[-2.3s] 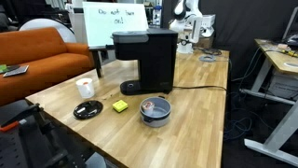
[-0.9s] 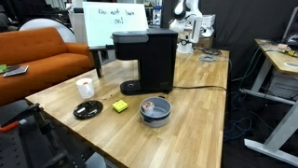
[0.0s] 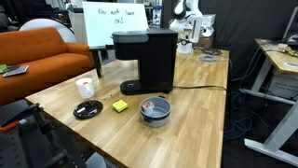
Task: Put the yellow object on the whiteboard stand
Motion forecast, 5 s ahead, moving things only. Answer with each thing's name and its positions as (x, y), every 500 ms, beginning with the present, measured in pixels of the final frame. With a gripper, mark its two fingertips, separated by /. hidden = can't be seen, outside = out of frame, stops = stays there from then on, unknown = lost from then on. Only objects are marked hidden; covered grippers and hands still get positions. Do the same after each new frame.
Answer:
gripper: outside outside outside outside outside (92, 12)/(77, 10) (84, 48)/(69, 39) (85, 47)/(70, 38) (92, 51)/(77, 40) (96, 64)/(81, 52) (98, 63)/(83, 52)

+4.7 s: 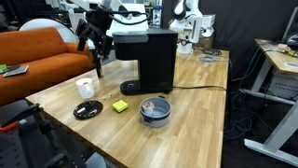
gripper: (96, 63)/(81, 52) (103, 63)/(88, 54) (110, 89)/(96, 79) (114, 96)/(101, 85) (116, 97)/(103, 87) (123, 100)/(111, 91) (125, 108)/(114, 98) (118, 107)/(107, 97) (118, 109)/(107, 99) (123, 108)/(112, 99) (124, 109)/(112, 100)

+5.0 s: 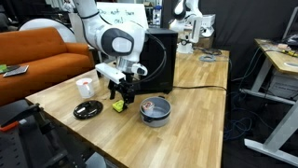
yellow eraser block: (120, 106) (118, 105) (119, 101) (120, 95) (119, 87) (112, 72) (99, 58) (86, 45) (79, 34) (91, 35) (105, 32)
gripper: (124, 109)/(112, 100) (122, 109)/(114, 103) (121, 109)/(114, 104) (127, 106)/(119, 100) (123, 90)/(115, 85) (116, 75)/(108, 71) (106, 55)/(96, 52) (91, 45)/(80, 42) (86, 36)/(74, 34) (97, 36)/(87, 35) (110, 33)/(101, 32)

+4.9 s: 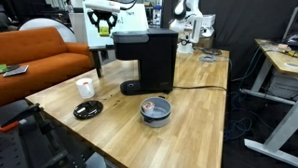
yellow eraser block: (104, 32) (108, 33) (112, 37) (112, 42) stops
gripper: (110, 33)/(100, 32) (113, 35)/(104, 34) (117, 38)/(108, 37) (116, 43)/(108, 43) (116, 43)/(108, 43) (114, 43)/(106, 43) (114, 43)/(106, 43) (116, 46)/(103, 45) (117, 46)/(103, 45) (120, 45)/(106, 45) (118, 48)/(102, 47)

